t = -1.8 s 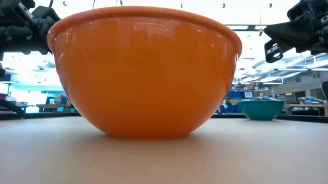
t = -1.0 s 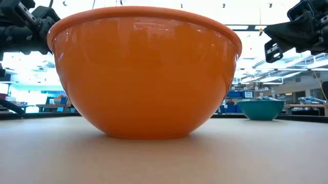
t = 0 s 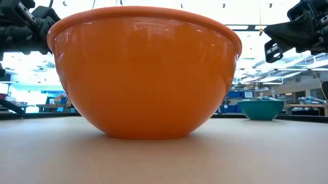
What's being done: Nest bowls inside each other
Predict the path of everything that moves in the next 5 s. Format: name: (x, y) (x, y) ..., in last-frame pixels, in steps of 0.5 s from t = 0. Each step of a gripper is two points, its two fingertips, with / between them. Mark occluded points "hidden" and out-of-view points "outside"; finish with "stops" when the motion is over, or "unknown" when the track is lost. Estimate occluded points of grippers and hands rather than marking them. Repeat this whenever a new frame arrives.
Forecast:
orange bowl: (145, 73) (145, 73) (145, 73) (145, 73) (145, 73) (145, 73) (145, 73) (145, 73) (145, 73) (145, 73) (152, 74)
robot's left gripper: (83, 36)/(83, 36) (90, 31)/(90, 31) (93, 37)/(93, 37) (96, 37)/(96, 36) (109, 42)/(110, 40) (118, 42)/(122, 34) (111, 54)/(116, 48) stops
robot's right gripper: (266, 31)/(265, 32) (266, 31)/(265, 32) (265, 32)/(263, 33) (245, 47)/(245, 48) (236, 53)/(236, 54) (205, 59)/(208, 63) (232, 84)/(240, 85) (189, 55)/(195, 64) (172, 72)/(180, 81) (173, 69)/(177, 74) (177, 92)/(180, 95)

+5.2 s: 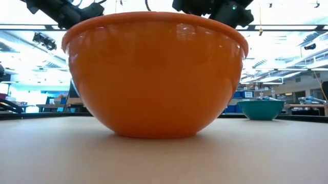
orange bowl: (155, 75) (137, 48) (139, 36) (147, 54) (155, 81) (157, 95) hidden hidden hidden hidden hidden
robot's left gripper: (110, 54)/(114, 49) (111, 54)/(114, 49) (117, 45)/(120, 39) (112, 52)/(117, 46) (108, 56)/(113, 50) (111, 52)/(115, 46) (88, 60)/(90, 52) (58, 59)/(57, 48) (17, 74)/(14, 66) outside outside
robot's right gripper: (173, 96)/(176, 99) (152, 78)/(152, 79) (152, 41)/(152, 42) (169, 77)/(170, 78) (175, 85)/(176, 85) (171, 83)/(175, 86) (170, 62)/(178, 70) (161, 40)/(168, 51) (152, 76)/(162, 86) (165, 49)/(174, 59) (171, 47)/(179, 57)

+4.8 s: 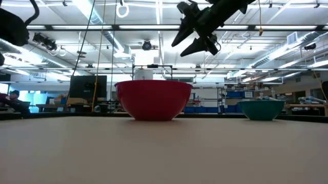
yellow-green bowl: hidden (23, 49) (90, 47) (137, 50) (156, 57) hidden hidden hidden hidden hidden hidden
teal bowl: (261, 110) (261, 110) (261, 110) (261, 110) (261, 110) (261, 110) (261, 110) (261, 110) (261, 110) (261, 110) (235, 94)
robot's left gripper: outside outside (98, 54)/(98, 54) (126, 47)/(126, 47) (120, 29)/(126, 23) (114, 27)/(121, 21) (112, 28)/(118, 23) (112, 28)/(118, 23) (128, 23)/(133, 16) (133, 26)/(139, 19) (133, 25)/(139, 17)
robot's right gripper: (172, 46)/(181, 56) (162, 33)/(170, 46) (151, 5)/(156, 22) (162, 33)/(168, 42) (175, 56)/(176, 57) (175, 83)/(176, 84) (173, 94)/(177, 95) (177, 67)/(184, 72) (237, 77)/(243, 78) (249, 100)/(258, 97) (256, 118)/(258, 117)

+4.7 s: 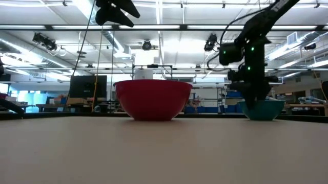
teal bowl: (261, 110) (218, 83) (174, 56) hidden hidden hidden hidden hidden hidden hidden hidden
small pink bowl: hidden hidden hidden hidden hidden hidden hidden hidden (327, 102) (249, 79) (168, 61)
robot's left gripper: (133, 26)/(138, 17) (133, 26)/(138, 19) (128, 30)/(134, 24) (123, 30)/(130, 22) (120, 33)/(127, 25) (125, 57)/(132, 50) (136, 66)/(144, 58) (137, 63)/(145, 54) (138, 60)/(144, 52) (141, 56)/(147, 48) (140, 23)/(144, 13)
robot's right gripper: (251, 110)/(260, 107) (243, 106)/(244, 106) (165, 54)/(165, 54) (139, 77)/(140, 77) (143, 70)/(150, 75) (210, 51)/(217, 56) outside outside outside (210, 85)/(210, 85) (176, 73)/(177, 74)

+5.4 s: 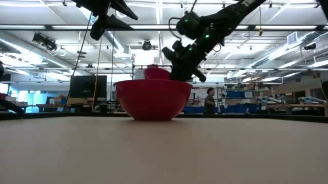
robot's left gripper: (133, 28)/(137, 19) (125, 40)/(130, 31) (127, 42)/(133, 35) (128, 44)/(134, 37) (126, 33)/(130, 26) (106, 28)/(106, 26) (91, 5)/(91, 5) (74, 15)/(74, 15) (77, 14)/(77, 14) (73, 28)/(73, 28) (77, 34)/(77, 33)
robot's right gripper: (168, 85)/(170, 86) (165, 94)/(171, 96) (165, 87)/(170, 89) (162, 88)/(165, 89) (166, 51)/(168, 55) outside (228, 7)/(228, 7) (255, 0)/(254, 0) (260, 4)/(260, 4) (268, 20)/(267, 20) (266, 27)/(265, 27)

